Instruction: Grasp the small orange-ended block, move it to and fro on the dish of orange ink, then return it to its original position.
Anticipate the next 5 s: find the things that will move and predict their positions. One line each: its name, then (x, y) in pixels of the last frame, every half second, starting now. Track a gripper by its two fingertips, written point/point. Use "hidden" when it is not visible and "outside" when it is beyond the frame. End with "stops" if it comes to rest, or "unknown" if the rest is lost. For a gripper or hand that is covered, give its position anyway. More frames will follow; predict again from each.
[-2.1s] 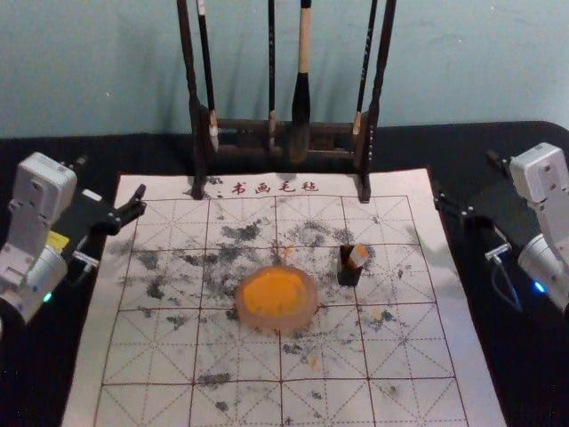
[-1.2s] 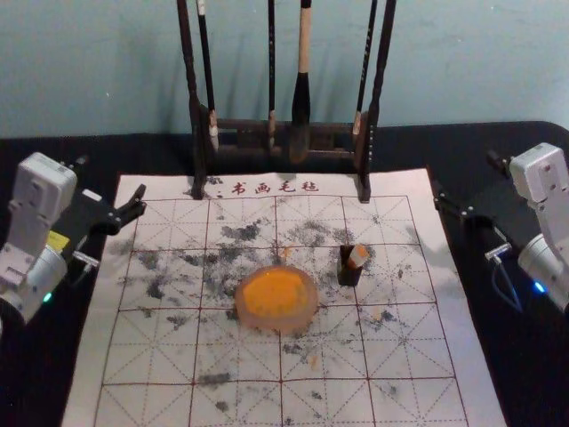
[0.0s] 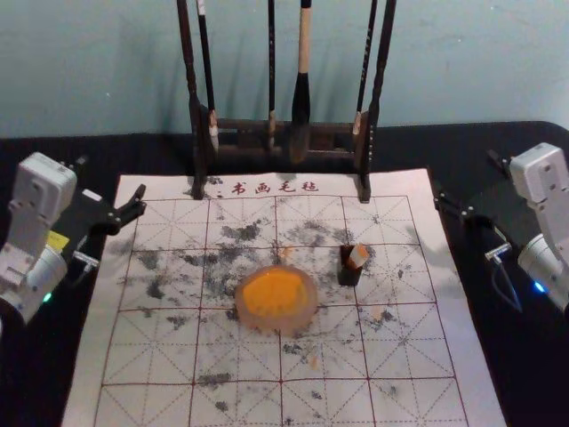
small orange ink stick: (355, 261) (355, 261) (355, 261) (355, 261) (355, 261) (355, 261) (355, 261) (355, 260) (357, 244) (346, 223) (317, 231)
robot's right gripper: (437, 181)/(489, 152) (419, 216)/(469, 186) (377, 271)/(422, 235) (342, 272)/(384, 236) (331, 265)/(372, 231) (331, 265)/(373, 231) (339, 256)/(363, 237) (350, 250)/(357, 245) (352, 236)/(358, 231) (349, 203)/(355, 198) (301, 221)/(306, 215)

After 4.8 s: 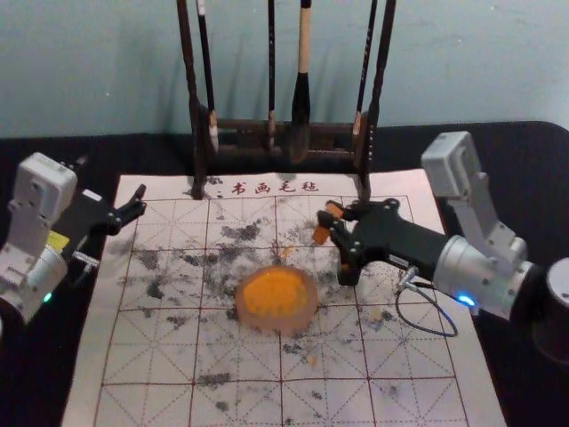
small orange ink stick: (327, 223) (302, 242) (276, 262) (278, 264) (284, 264) (290, 271) (283, 283) (270, 282) (273, 271) (276, 264) (282, 270)
robot's right gripper: (321, 211)/(327, 205) (280, 238)/(285, 231) (268, 250)/(273, 244) (270, 253)/(274, 246) (277, 251)/(282, 245) (282, 259)/(287, 253) (276, 271)/(280, 264) (258, 272)/(262, 266) (256, 261)/(260, 254) (270, 251)/(275, 245) (285, 253)/(290, 247)

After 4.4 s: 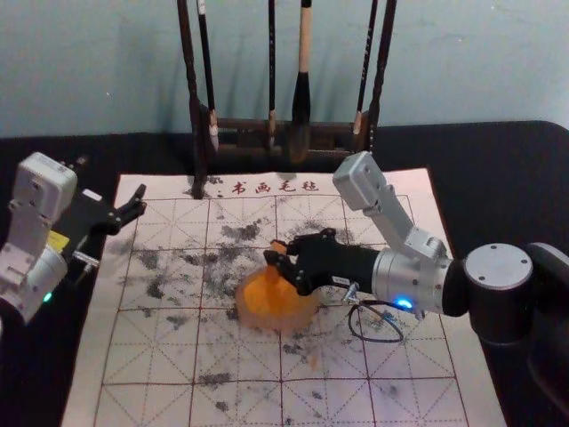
small orange ink stick: (275, 262) (281, 269) (287, 276) (289, 283) (274, 288) (264, 281) (269, 268) (284, 258) (293, 264) (286, 274) (279, 284)
robot's right gripper: (267, 251)/(272, 245) (284, 252)/(288, 246) (289, 259)/(293, 253) (282, 272)/(287, 265) (266, 275)/(271, 268) (254, 269)/(258, 262) (261, 255)/(266, 248) (278, 245)/(282, 238) (286, 251)/(291, 245) (286, 264)/(290, 257) (274, 274)/(279, 267)

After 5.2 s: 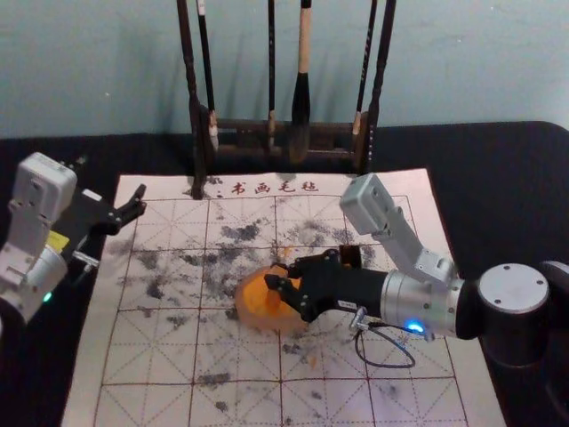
small orange ink stick: (276, 288) (277, 279) (278, 270) (280, 259) (286, 242) (301, 222) (349, 223) (366, 235) (362, 239) (357, 242) (356, 246)
robot's right gripper: (268, 275)/(272, 268) (258, 267)/(263, 261) (264, 252)/(269, 246) (272, 249)/(277, 243) (274, 240)/(279, 233) (296, 208)/(302, 201) (352, 198)/(358, 192) (361, 227)/(368, 222) (358, 225)/(365, 220) (353, 227)/(359, 223) (352, 231)/(358, 226)

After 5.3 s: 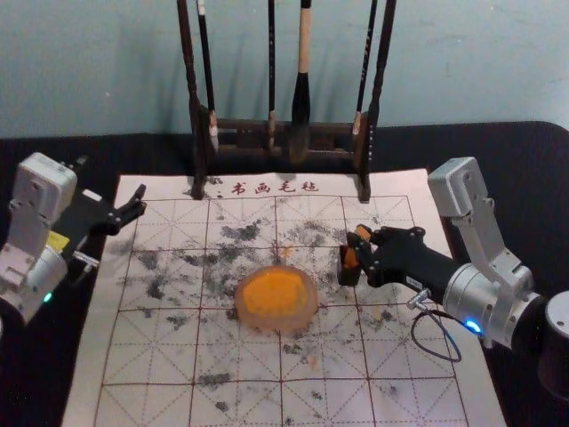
small orange ink stick: (356, 248) (354, 254) (354, 258) stops
robot's right gripper: (352, 233)/(358, 228) (351, 241)/(357, 236) (350, 245)/(356, 240) (350, 246)/(357, 242) (339, 251)/(364, 234) (330, 258)/(374, 228) (356, 185)/(408, 157) (399, 223)/(452, 201) stops

